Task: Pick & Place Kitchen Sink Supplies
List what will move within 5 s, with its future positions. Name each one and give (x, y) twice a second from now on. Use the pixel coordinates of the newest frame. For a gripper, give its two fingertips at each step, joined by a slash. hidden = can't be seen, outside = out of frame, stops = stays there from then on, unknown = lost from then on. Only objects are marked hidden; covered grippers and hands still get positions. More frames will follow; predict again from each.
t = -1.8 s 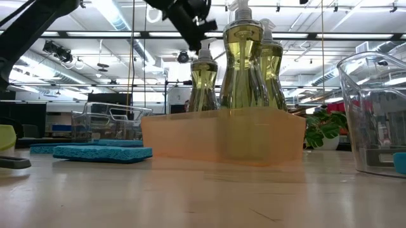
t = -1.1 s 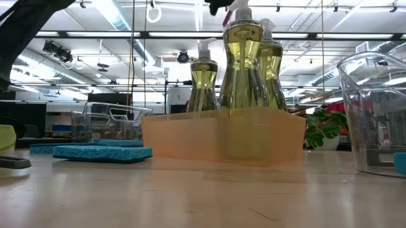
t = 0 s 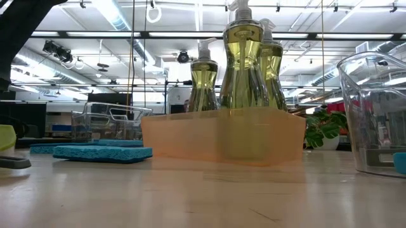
red dish brush: hidden hidden hidden hidden hidden (267, 4) (287, 14) (295, 23) (311, 26) (327, 26) hidden
robot's left gripper: outside outside outside outside outside outside outside (176, 1)/outside stops
robot's right gripper: outside outside outside outside outside outside (273, 0)/(271, 4) (276, 13)/(275, 17) (290, 24)/(289, 28) (327, 23)/(324, 29) outside

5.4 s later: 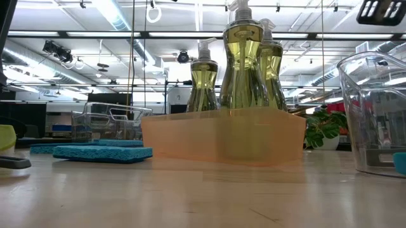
red dish brush: hidden hidden (403, 13) (395, 134) (397, 161) stops
robot's left gripper: (177, 1)/outside outside outside outside outside outside (174, 5)/outside (158, 17)/(159, 8) (160, 14)/(160, 1) outside outside
robot's right gripper: outside outside outside outside outside outside (351, 15)/(345, 30) (302, 34)/(302, 40) (290, 31)/(292, 40) stops

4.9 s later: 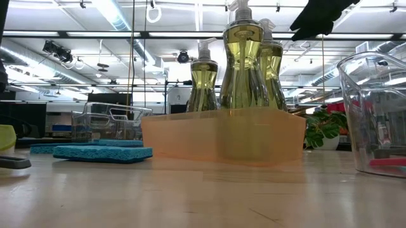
robot's left gripper: outside outside (128, 33)/(111, 13) (119, 80)/(98, 63) (117, 99)/(98, 84) (120, 101)/(102, 87) (121, 102)/(105, 90) (122, 102)/(105, 90) (130, 98)/(114, 86) (110, 122)/(85, 111) (93, 154)/(68, 148)
robot's right gripper: (291, 30)/(292, 41) (290, 29)/(292, 41) (290, 29)/(292, 41) (290, 30)/(292, 41) (304, 25)/(302, 35) outside outside outside stops

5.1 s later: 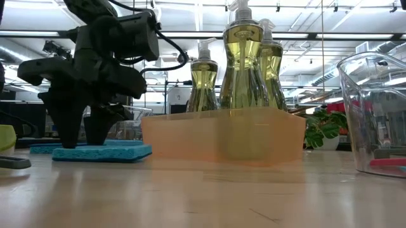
blue sponge: (102, 153) (101, 123) (100, 93) (122, 53) (143, 74) (117, 88) (116, 109) (115, 130) (114, 137) stops
robot's left gripper: (93, 154)/(69, 148) (88, 153)/(77, 150) (68, 135)/(67, 135) (112, 65)/(112, 65) (127, 75)/(127, 75) (100, 81)/(100, 81) (94, 81)/(94, 81) (94, 81)/(95, 80) (116, 74)/(120, 67) (134, 67)/(135, 58) (94, 88)/(89, 79)

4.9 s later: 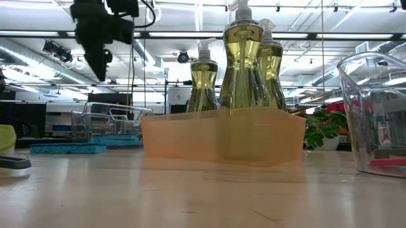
blue sponge: (68, 149) (68, 149) (68, 149) (68, 149) (68, 149) (76, 145) (94, 115) (115, 77) (114, 76) (108, 85) (107, 104)
robot's left gripper: (104, 80)/(100, 70) (90, 102)/(83, 95) (79, 117)/(72, 117) (76, 133)/(68, 138) (78, 145)/(66, 153) (80, 145)/(76, 147) (110, 91)/(110, 91) (124, 63)/(124, 63) (109, 73)/(109, 73) (117, 84)/(117, 84) (111, 106)/(111, 106)

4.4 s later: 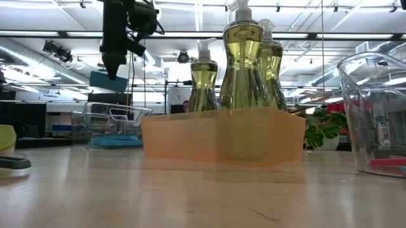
blue sponge: (108, 82) (107, 101) (106, 120) (105, 123) (110, 128) (111, 136) stops
robot's left gripper: (113, 79)/(113, 80) (112, 102)/(112, 102) (109, 117)/(109, 118) (110, 120)/(110, 121) (113, 122)/(114, 124) (120, 107)/(123, 113) (136, 84)/(139, 86) (139, 72)/(138, 68) (127, 57)/(117, 47) (61, 26)/outside outside

